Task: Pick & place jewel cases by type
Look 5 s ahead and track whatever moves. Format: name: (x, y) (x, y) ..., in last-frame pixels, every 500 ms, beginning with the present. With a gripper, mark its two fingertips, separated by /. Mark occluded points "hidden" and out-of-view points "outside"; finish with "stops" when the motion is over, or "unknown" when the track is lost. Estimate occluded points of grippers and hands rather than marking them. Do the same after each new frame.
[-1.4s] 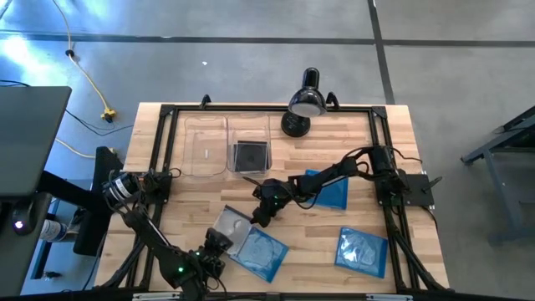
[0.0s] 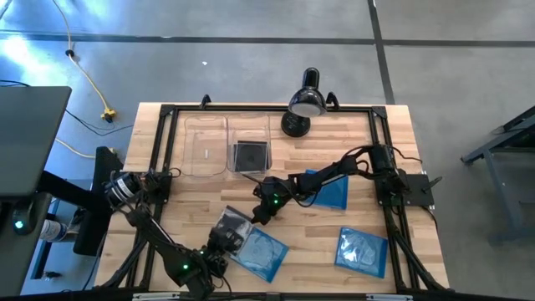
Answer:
black jewel case: (233, 230) (234, 230) (234, 231) (233, 229) (230, 223) (228, 219) (227, 220) (226, 220) (222, 219) (219, 200) (232, 164)
robot's left gripper: (229, 244)/(227, 250) (229, 242)/(227, 249) (230, 244)/(227, 251) (231, 242)/(228, 253) (228, 234)/(225, 248) (214, 219)/(214, 233) (211, 223)/(210, 237) (199, 214)/(200, 227) (192, 212)/(195, 225) (191, 214)/(196, 228) (196, 214)/(201, 228)
robot's right gripper: (252, 224)/(253, 223) (252, 223)/(253, 223) (252, 223)/(253, 223) (252, 223)/(253, 222) (252, 223)/(252, 223) (251, 224)/(251, 223) (251, 223)/(251, 223) (249, 223)/(249, 223) (245, 222)/(245, 222) (245, 209)/(245, 209) (254, 172)/(255, 172)

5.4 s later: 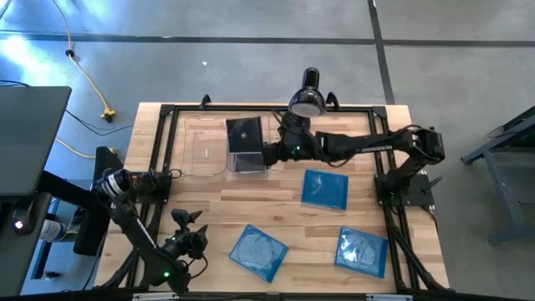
black jewel case: (245, 135) (249, 138) (250, 140) (251, 146) (251, 152) stops
robot's left gripper: (203, 212)/(207, 225) (208, 214)/(212, 228) (208, 214)/(212, 228) (208, 214)/(212, 228) (208, 214)/(212, 228) (207, 214)/(211, 228) (208, 218)/(212, 232) (218, 221)/(221, 233) (220, 232)/(224, 242) (225, 237)/(229, 246) (236, 239)/(241, 246)
robot's right gripper: (261, 150)/(262, 150) (266, 150)/(266, 150) (261, 153)/(262, 153) (266, 157)/(267, 157) (262, 159)/(263, 159) (261, 161)/(264, 162) (261, 180)/(263, 179) (290, 226)/(291, 223) (296, 259)/(296, 259) (288, 263)/(288, 263) (284, 265)/(284, 265)

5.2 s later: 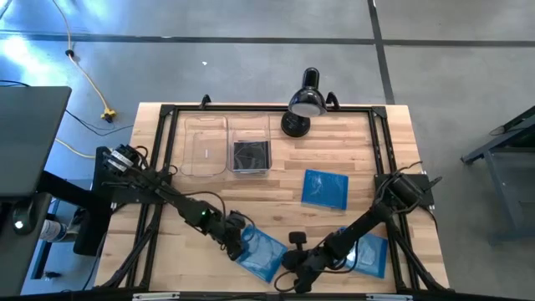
blue disc case: (260, 254) (261, 255) (263, 252) (265, 248) (266, 242) (262, 245) (261, 248) (262, 253) (264, 259) (267, 251) (287, 249)
blue disc case: (325, 189) (325, 189) (325, 189) (325, 189) (325, 189) (325, 189) (325, 189) (325, 189) (325, 189) (325, 189) (341, 183)
robot's left gripper: (237, 241)/(242, 249) (239, 245)/(243, 253) (241, 246)/(243, 255) (246, 236)/(248, 245) (246, 232)/(248, 241) (242, 242)/(243, 251) (241, 242)/(239, 253) (239, 244)/(239, 254) (243, 259)/(246, 266) (249, 256)/(250, 266) (268, 226)/(270, 235)
robot's right gripper: (284, 266)/(284, 266) (283, 263)/(283, 263) (287, 260)/(287, 260) (283, 248)/(283, 248) (286, 239)/(286, 239) (285, 239)/(285, 239) (285, 244)/(285, 244) (284, 245)/(284, 245) (284, 246)/(284, 246) (282, 236)/(282, 236) (283, 227)/(283, 227)

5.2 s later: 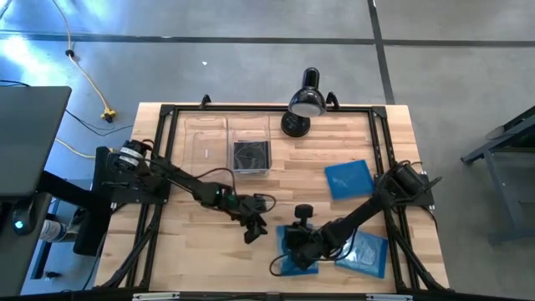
blue disc case: (298, 250) (298, 250) (298, 250) (297, 252) (292, 259) (288, 260) (293, 253) (303, 248) (316, 249) (325, 252) (327, 252)
robot's left gripper: (267, 227)/(268, 235) (261, 240)/(261, 248) (272, 240)/(271, 248) (274, 241)/(274, 249) (262, 261)/(264, 267) (271, 246)/(273, 252) (278, 242)/(279, 249) (294, 226)/(296, 233) (302, 238)/(303, 245) (310, 241)/(311, 248) (311, 240)/(312, 247)
robot's right gripper: (286, 227)/(286, 227) (314, 241)/(314, 241) (325, 248)/(325, 248) (314, 253)/(314, 253) (307, 257)/(307, 257) (303, 252)/(303, 252) (307, 243)/(307, 243) (318, 246)/(318, 246) (332, 247)/(332, 247) (345, 251)/(345, 251) (353, 252)/(353, 252)

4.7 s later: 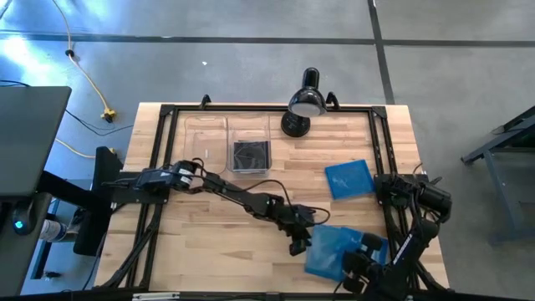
robot's left gripper: (311, 241)/(312, 248) (309, 239)/(310, 246) (308, 239)/(308, 246) (308, 239)/(308, 247) (305, 244)/(305, 251) (304, 246)/(304, 253) (305, 246)/(305, 253) (304, 247)/(303, 254) (300, 249)/(299, 255) (299, 247)/(298, 254) (306, 248)/(306, 255)
robot's right gripper: (348, 251)/(348, 251) (356, 252)/(358, 249) (346, 273)/(349, 266) (340, 276)/(342, 270) (341, 276)/(343, 271) (349, 283)/(351, 278) (356, 294)/(358, 290) outside (342, 293)/(344, 288) (344, 282)/(345, 279) (349, 291)/(350, 289)

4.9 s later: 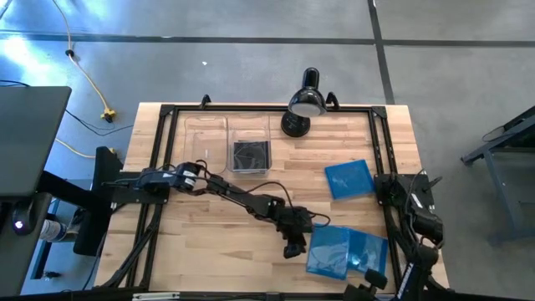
robot's left gripper: (305, 249)/(305, 256) (307, 249)/(307, 255) (304, 255)/(305, 261) (294, 258)/(297, 264) (294, 261)/(296, 267) (298, 268)/(299, 274) (299, 258)/(300, 265) (304, 255)/(303, 263) (305, 252)/(305, 260) (306, 252)/(305, 260) (310, 253)/(309, 261)
robot's right gripper: (350, 292)/(351, 290) (345, 280)/(345, 279) (339, 272)/(339, 272) (333, 270)/(333, 270) (328, 274)/(328, 274) (323, 275)/(323, 275) (324, 273)/(324, 272) (329, 281)/(332, 276) (332, 283)/(335, 276) (327, 283)/(331, 276) (342, 278)/(345, 271)

